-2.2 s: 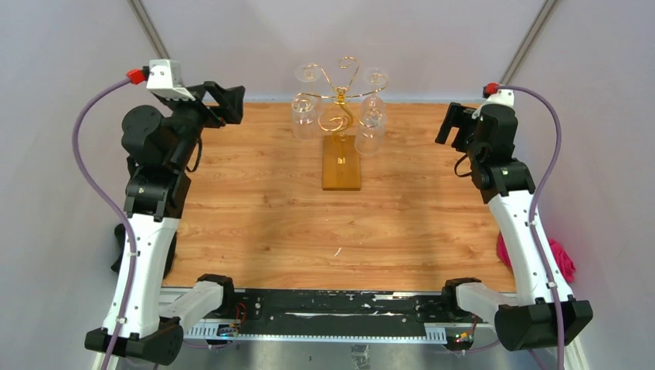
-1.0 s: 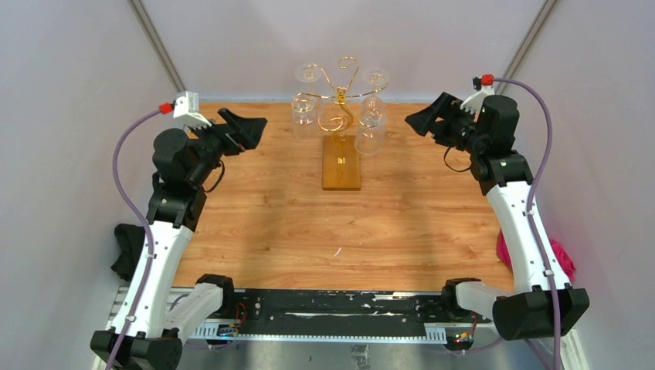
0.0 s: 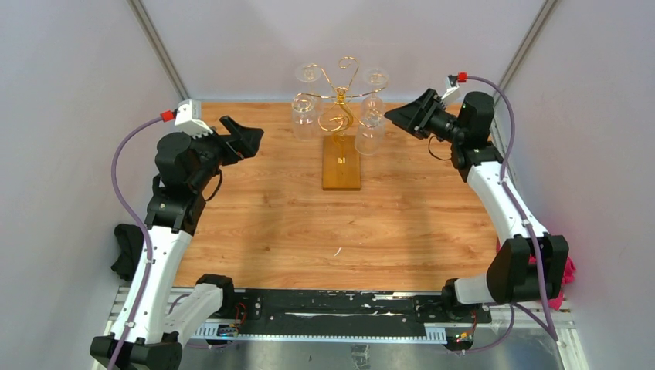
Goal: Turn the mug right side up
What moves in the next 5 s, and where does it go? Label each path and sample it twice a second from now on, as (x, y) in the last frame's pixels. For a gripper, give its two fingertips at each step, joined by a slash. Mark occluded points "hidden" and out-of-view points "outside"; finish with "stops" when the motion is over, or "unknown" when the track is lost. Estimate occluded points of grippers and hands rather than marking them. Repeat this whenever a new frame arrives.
clear wine glass: (369, 134) (368, 132) (370, 131) (373, 129) (373, 130) (373, 131) (372, 130) (368, 130) (361, 131) (361, 125) (366, 119)
robot's right gripper: (385, 114)/(392, 120) (382, 115)/(387, 121) (380, 114)/(383, 117) (380, 115)/(380, 115) (379, 115)/(379, 116) (379, 115)/(379, 115) (379, 112)/(379, 113) (370, 115)/(371, 116) (365, 114)/(365, 114) (365, 106)/(365, 106) (370, 102)/(370, 103)

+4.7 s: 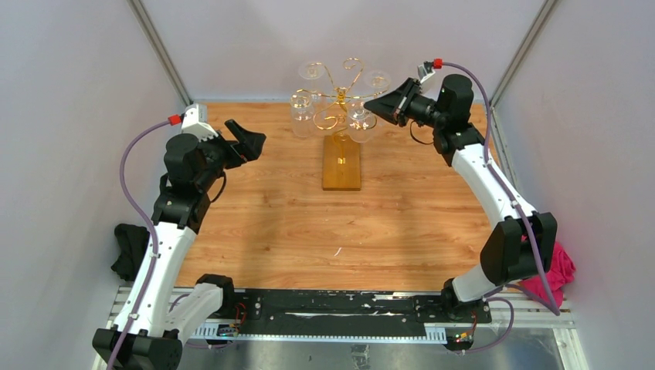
clear wine glass: (361, 122) (369, 118) (376, 120) (386, 130) (400, 142) (403, 138) (401, 130) (380, 118) (356, 121) (356, 119) (346, 119)
robot's left gripper: (238, 142)/(264, 134) (237, 142)/(263, 134) (237, 142)/(263, 134) (239, 144)/(264, 136) (249, 148)/(271, 144) (280, 154)/(295, 166) (312, 143)/(311, 171) (334, 113)/(313, 136) (328, 114)/(306, 142) (332, 110)/(317, 135) (331, 116)/(309, 139)
robot's right gripper: (365, 105)/(365, 106) (373, 101)/(373, 102) (381, 103)/(381, 104) (391, 113)/(391, 114) (409, 134)/(409, 135) (415, 141)/(415, 141) (428, 116)/(427, 115) (395, 106)/(394, 106) (369, 108)/(368, 108) (374, 106)/(374, 105) (365, 105)/(364, 105)

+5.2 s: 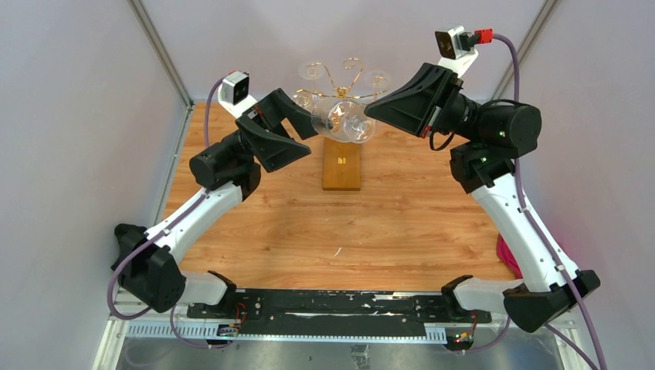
clear wine glass: (343, 121) (329, 136) (319, 146) (312, 146) (299, 144) hidden (226, 143) (241, 149) (232, 154) (227, 156) (226, 156)
robot's left gripper: (331, 124)/(309, 146) (327, 137)/(310, 154) (314, 154)/(309, 159) (311, 154)/(307, 159) (295, 140)/(294, 144) (227, 107)/(233, 106) (226, 131)/(232, 129) (245, 144)/(250, 142) (239, 150)/(243, 149) (227, 154)/(231, 153) (229, 156)/(234, 154)
robot's right gripper: (366, 107)/(365, 106) (358, 121)/(356, 121) (349, 127)/(347, 127) (346, 132)/(336, 129) (358, 141)/(352, 131) (384, 138)/(402, 131) (412, 138)/(442, 136) (407, 137)/(438, 136) (404, 136)/(432, 136) (402, 136)/(429, 136) (399, 137)/(426, 138)

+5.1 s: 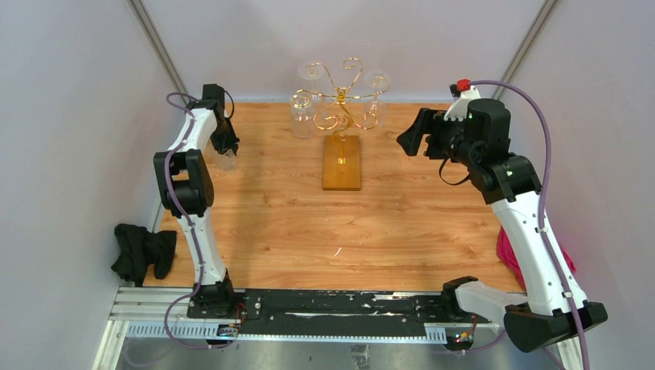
robot's left gripper: (229, 156)/(234, 154) (222, 153)/(232, 149) (211, 119)/(221, 114) (265, 88)/(273, 81) (281, 92)/(288, 84) (289, 96)/(296, 89) (291, 100)/(296, 94) stops
robot's right gripper: (399, 138)/(426, 138) (394, 137)/(419, 137) (392, 138)/(416, 138) (388, 134)/(407, 133) (350, 100)/(355, 99) (320, 99)/(328, 99) (311, 102)/(318, 102) (308, 96)/(314, 97) (306, 99)/(309, 99) stops

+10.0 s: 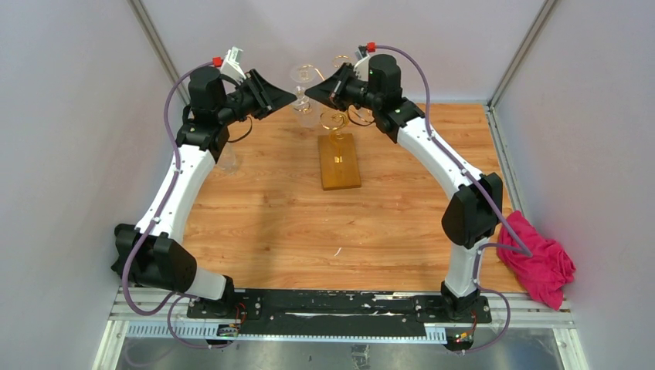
clear wine glass: (306, 108) (307, 110) (310, 112) (313, 115) (311, 123) (309, 132) (334, 136) (359, 138) (353, 137) (342, 133) (320, 134)
robot's left gripper: (292, 99)/(296, 96) (292, 99)/(296, 96) (292, 99)/(296, 96) (292, 99)/(296, 97) (292, 99)/(296, 97) (291, 102)/(295, 99) (280, 110)/(287, 107) (319, 136)/(324, 144) (331, 132)/(322, 150) (329, 133)/(317, 153) (317, 137)/(306, 157)
robot's right gripper: (307, 92)/(307, 93) (308, 93)/(309, 94) (318, 96)/(318, 96) (320, 99)/(321, 99) (319, 103)/(320, 104) (312, 116)/(313, 116) (341, 124)/(341, 124) (369, 135)/(369, 135) (371, 136)/(371, 136) (361, 125)/(361, 124) (350, 125)/(349, 125)

